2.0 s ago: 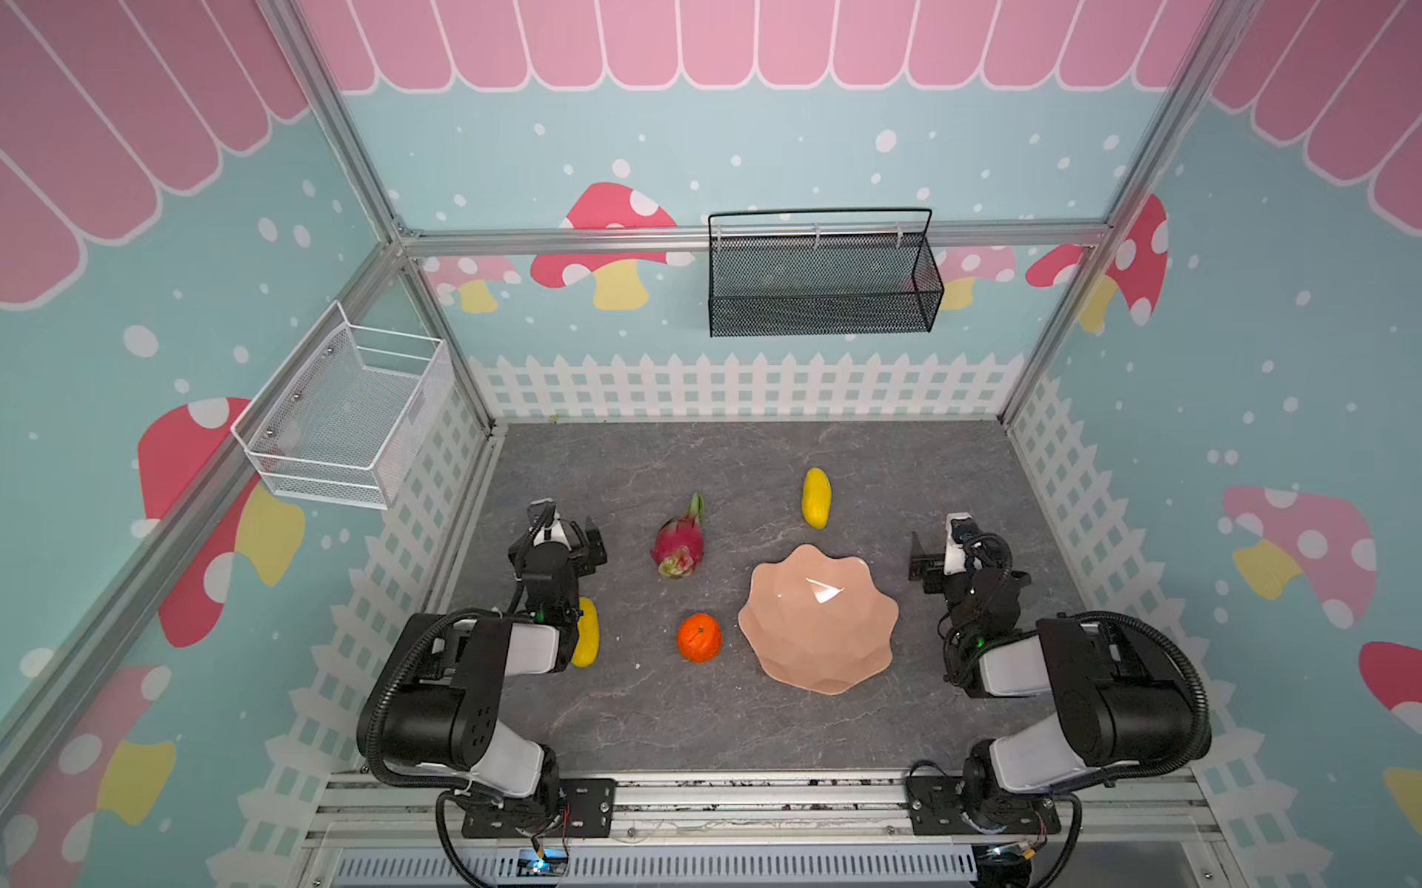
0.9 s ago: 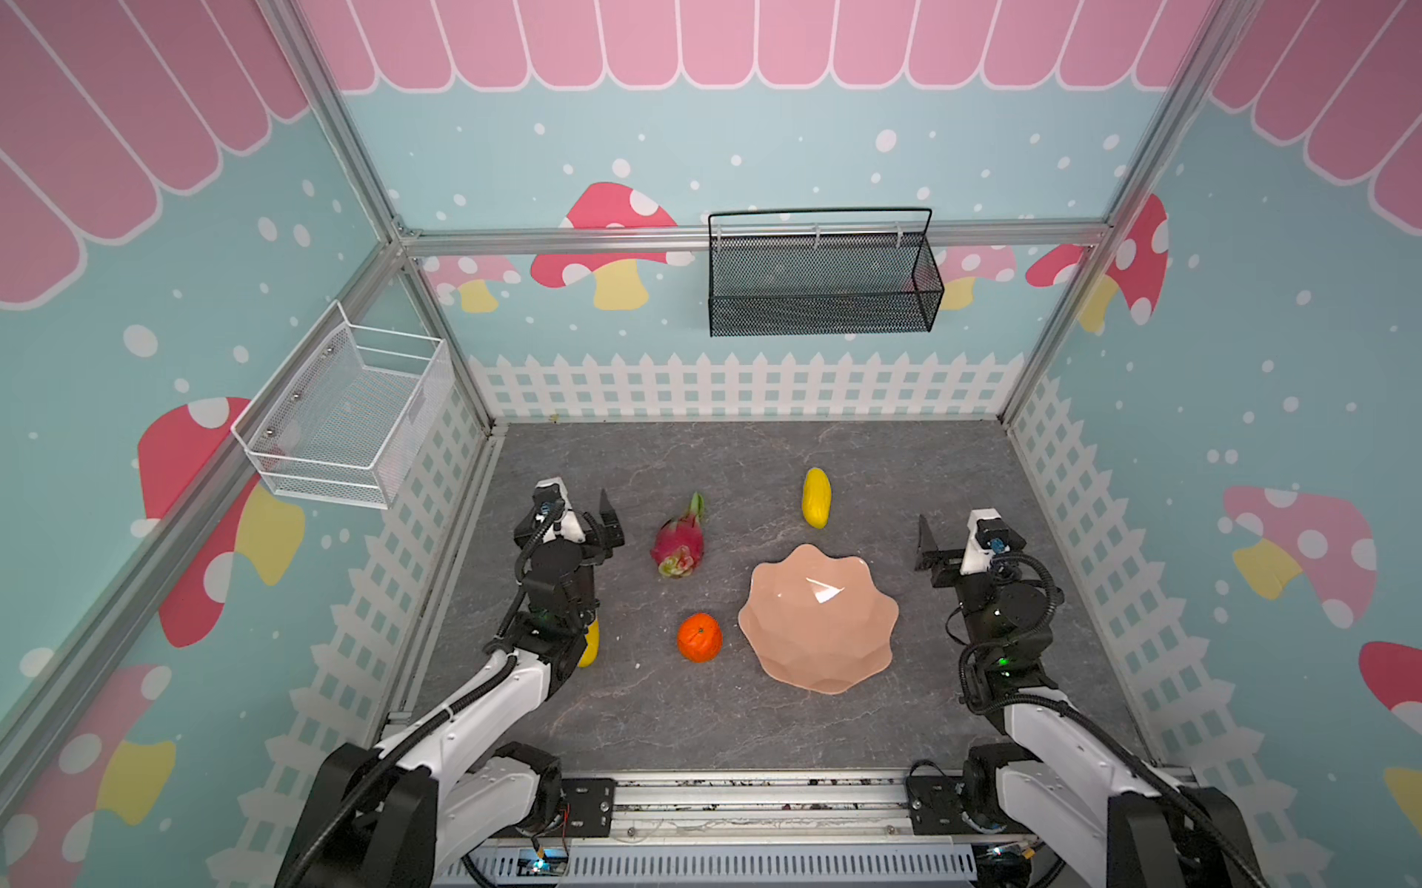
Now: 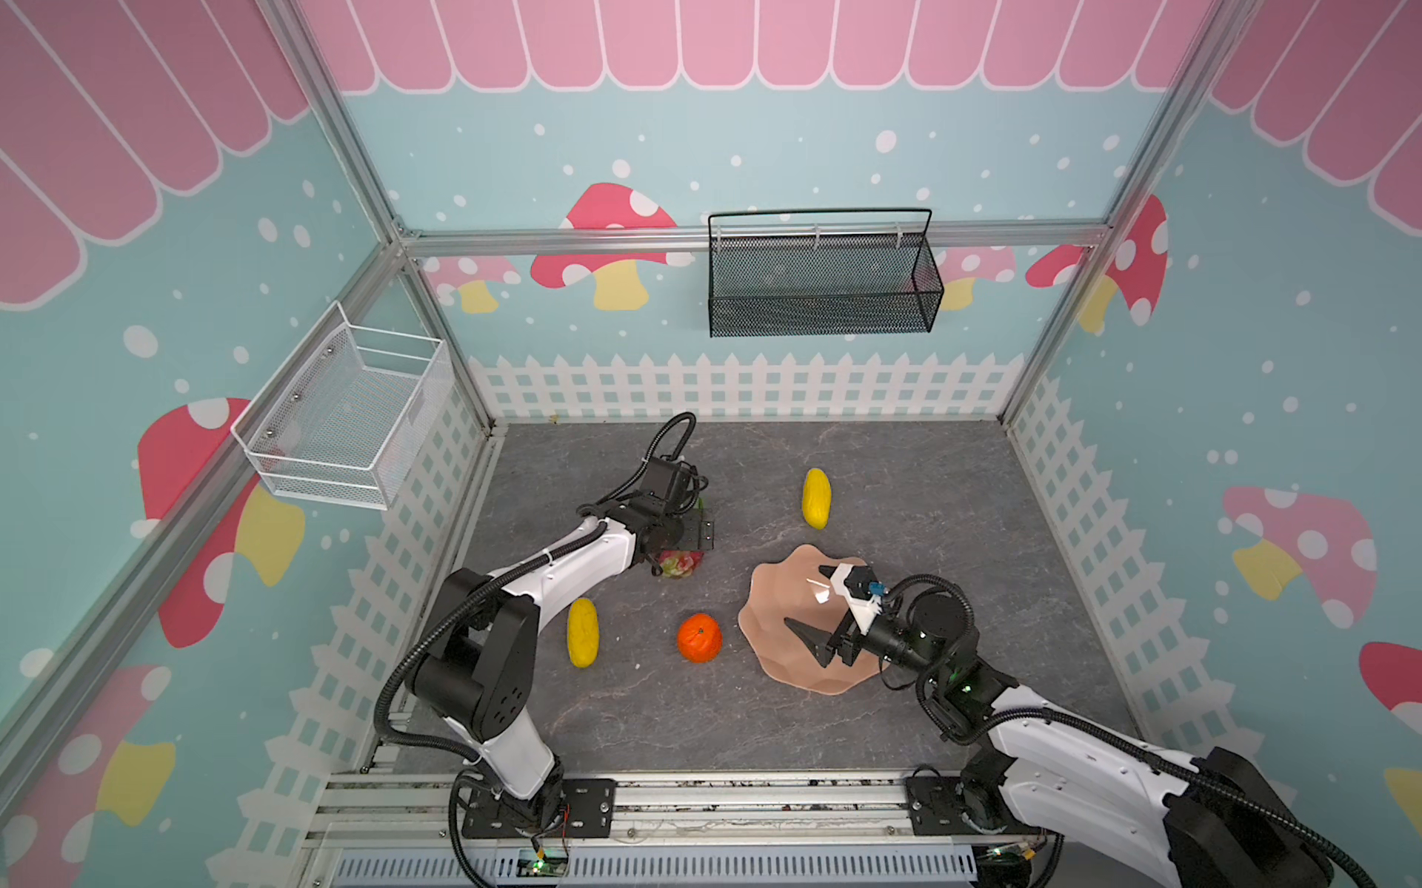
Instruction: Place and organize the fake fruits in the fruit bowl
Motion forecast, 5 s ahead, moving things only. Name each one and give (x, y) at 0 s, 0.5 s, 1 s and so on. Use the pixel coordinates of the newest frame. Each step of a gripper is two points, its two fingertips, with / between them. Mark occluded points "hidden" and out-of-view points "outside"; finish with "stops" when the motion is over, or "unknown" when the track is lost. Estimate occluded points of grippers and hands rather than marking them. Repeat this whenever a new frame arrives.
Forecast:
pink dragon fruit: (680, 542) (682, 542) (715, 528) (781, 574) (820, 613) (824, 624) stops
robot's left gripper: (658, 527)/(709, 528) (659, 542)/(704, 544) (673, 535)/(714, 539) (751, 583)/(790, 602) (791, 608)/(828, 632) (794, 616)/(835, 640) (791, 609)/(841, 638) (712, 581)/(767, 605) (668, 627)/(720, 646) (681, 627)/(717, 640) (688, 590)/(731, 604)
robot's right gripper: (786, 619)/(819, 570) (785, 619)/(817, 569) (795, 603)/(835, 560) (829, 615)/(867, 587) (831, 639)/(868, 618) (833, 641)/(869, 620) (833, 643)/(870, 622) (819, 642)/(857, 620) (802, 628)/(836, 600) stops

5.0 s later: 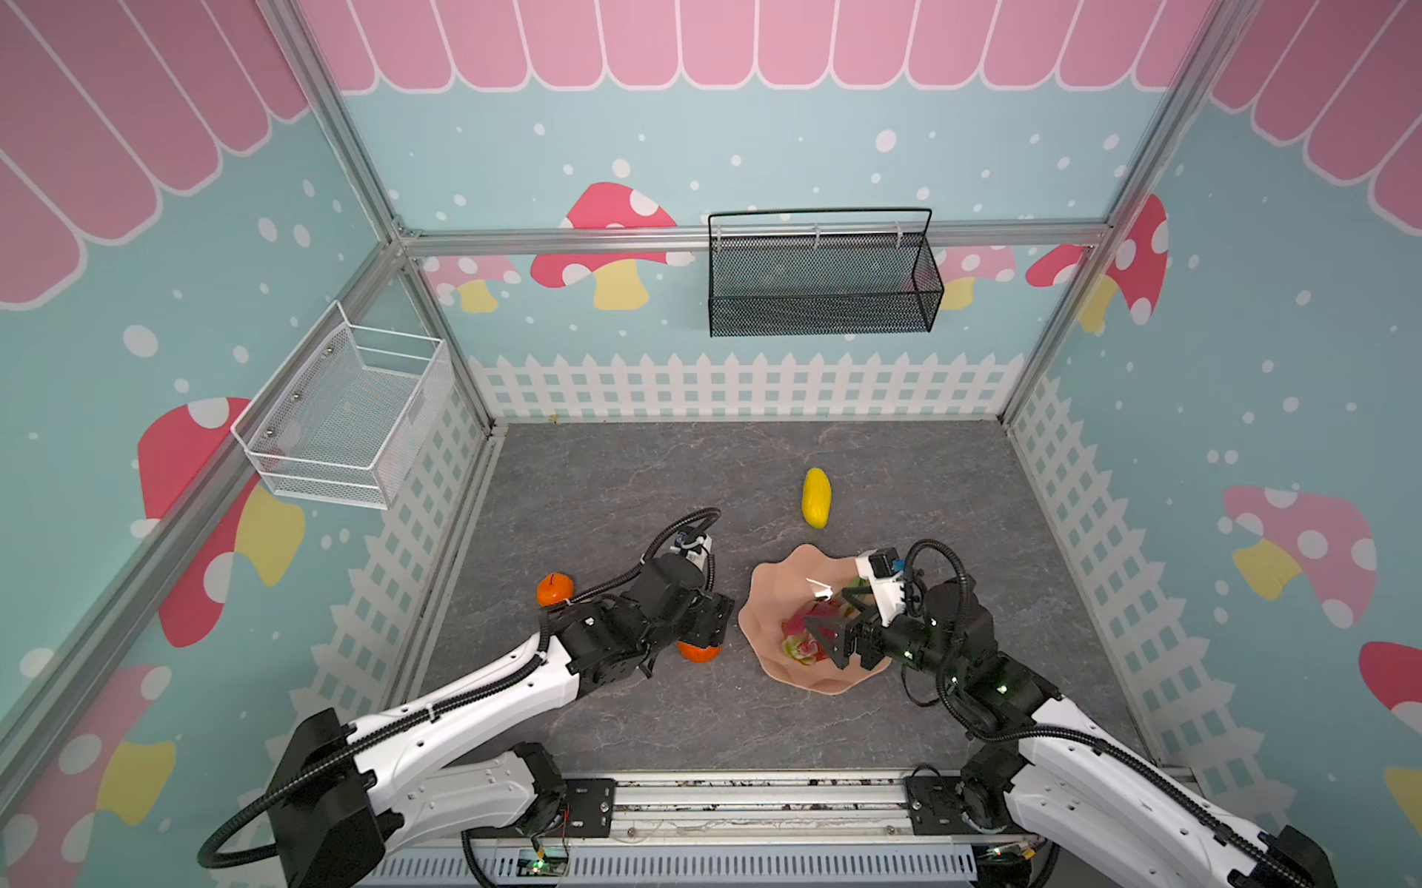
large orange: (700, 637) hidden (709, 624) hidden hidden hidden hidden (802, 584) (784, 597) stops
yellow oblong fruit: (815, 497) (815, 497) (815, 497) (815, 497) (815, 497) (815, 497) (815, 497) (815, 497) (813, 497) (809, 493) (813, 551)
robot's left gripper: (688, 590)/(731, 604) (680, 623)/(721, 638) (691, 611)/(721, 621) (743, 592)/(773, 605) (757, 599)/(785, 614) (758, 601)/(792, 620) (760, 593)/(798, 615) (747, 578)/(789, 604) (699, 586)/(743, 612) (694, 588)/(737, 613) (691, 597)/(734, 620)
robot's right gripper: (805, 620)/(841, 594) (806, 622)/(842, 596) (806, 622)/(843, 595) (807, 623)/(844, 597) (808, 623)/(845, 598) (811, 618)/(852, 597) (832, 573)/(879, 565) (811, 507)/(858, 502) (795, 494)/(826, 489) (808, 495)/(822, 491) (817, 555)/(828, 545)

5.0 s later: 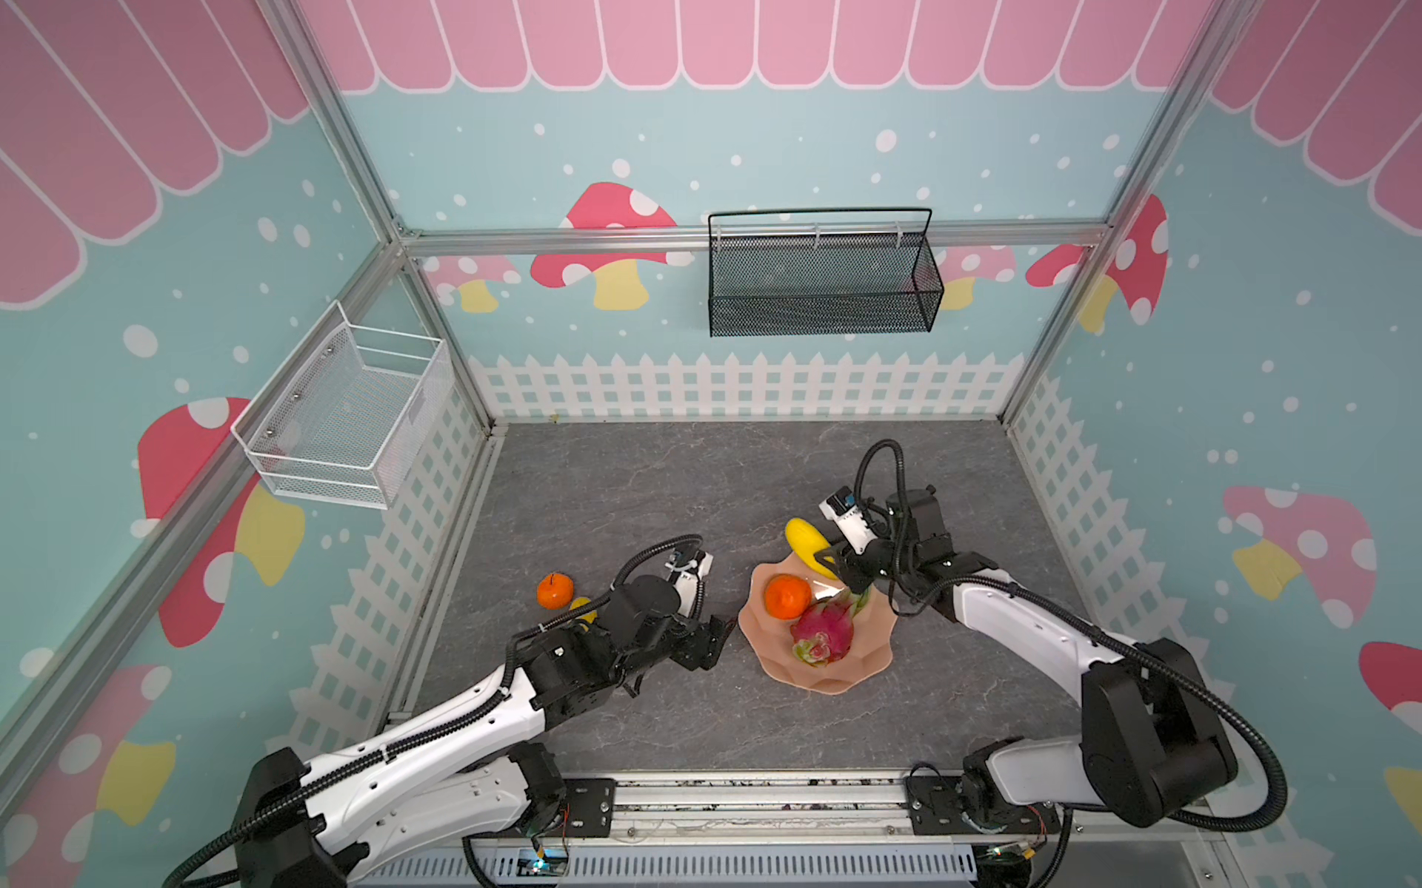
yellow oblong fruit: (582, 633) (582, 633) (582, 633) (582, 633) (646, 618) (709, 602) (769, 627) (774, 629) (778, 630) (770, 635) (767, 637)
robot's left gripper: (691, 597)/(734, 620) (689, 601)/(732, 623) (650, 597)/(698, 609) (562, 632)/(601, 617) (584, 634)/(609, 622) (685, 602)/(709, 606) (765, 625)/(785, 641) (766, 628)/(789, 647) (763, 630)/(790, 652) (755, 599)/(788, 626) (546, 570)/(594, 552)
robot's right gripper: (817, 555)/(828, 545) (814, 570)/(825, 558) (807, 573)/(837, 542) (730, 650)/(757, 595) (731, 663)/(764, 613) (788, 652)/(831, 625) (799, 651)/(842, 628) (801, 653)/(844, 630) (801, 653)/(845, 631) (801, 655)/(845, 632) (724, 633)/(764, 593)

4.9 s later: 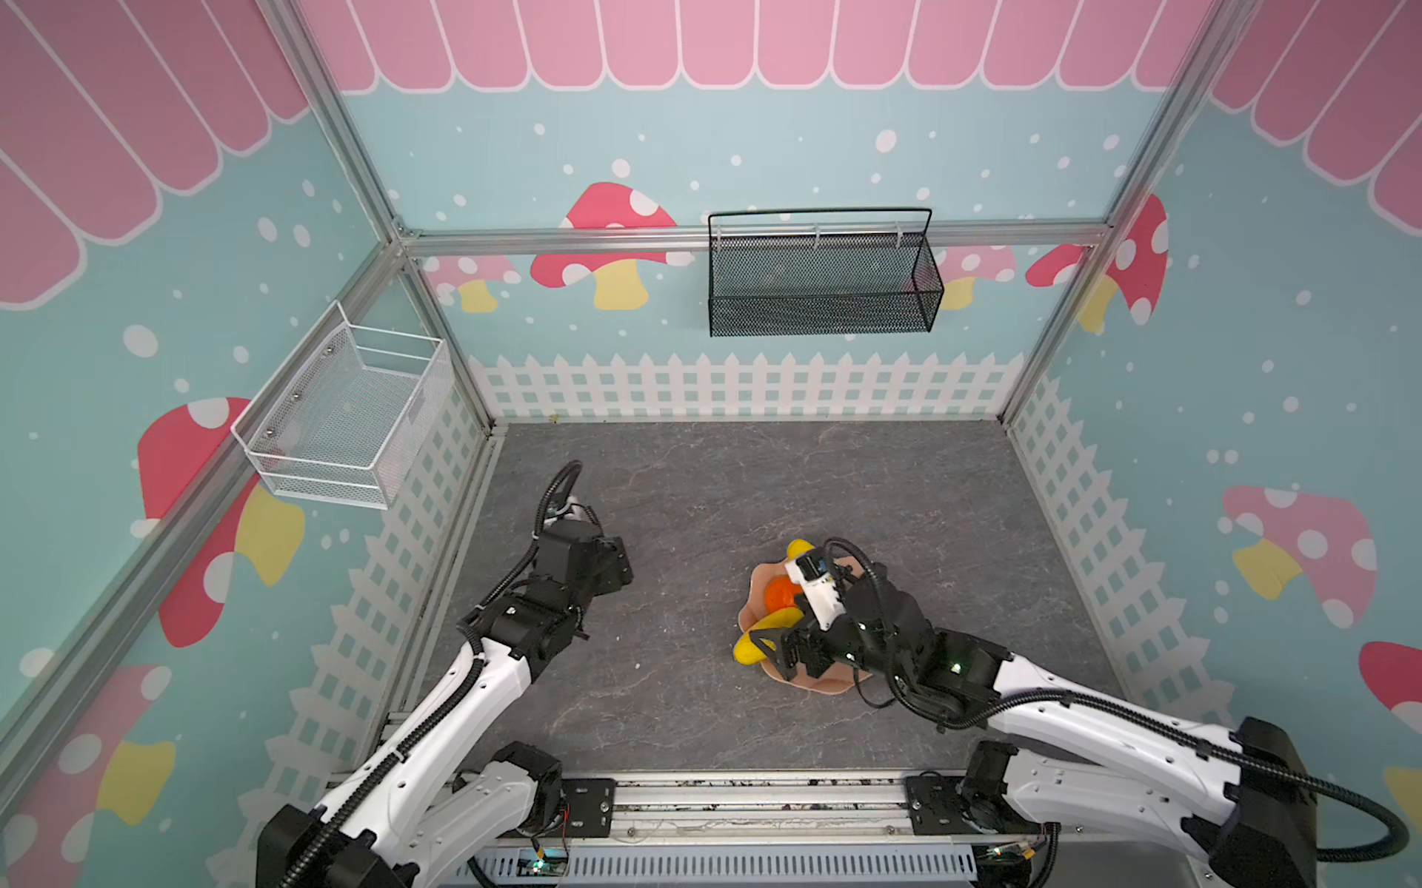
small orange: hidden (555, 591) (569, 591) hidden (854, 582) (885, 605) (888, 620) (883, 623) stops
robot's left gripper: (572, 557)/(620, 545) (528, 591)/(571, 568) (553, 590)/(579, 576) (677, 532)/(706, 531) (850, 576)/(876, 591) (878, 595)/(902, 611) (875, 610)/(900, 628) (869, 623)/(896, 645) (863, 604)/(901, 636) (699, 501)/(748, 509) (493, 586)/(552, 559)
robot's right gripper: (751, 636)/(794, 601) (686, 650)/(722, 600) (704, 640)/(740, 596) (814, 621)/(857, 601) (838, 645)/(871, 624) (852, 664)/(877, 633) (853, 679)/(875, 644) (853, 679)/(875, 644) (852, 677)/(875, 643) (820, 646)/(858, 624) (888, 523)/(942, 528)

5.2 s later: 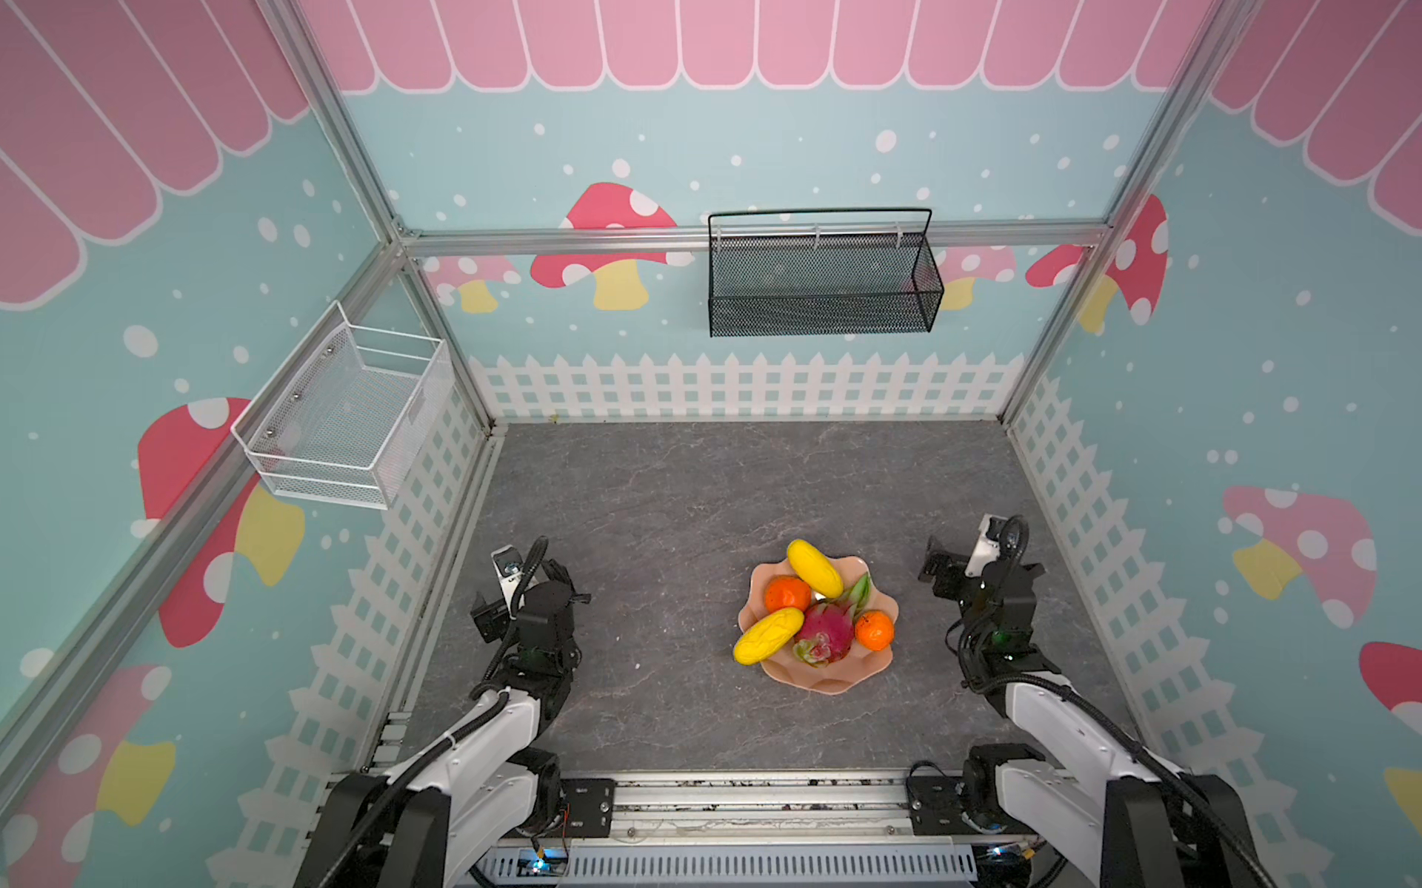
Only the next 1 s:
robot's left gripper: (484, 592)/(541, 564) (515, 554)/(569, 535) (532, 534)/(587, 522)

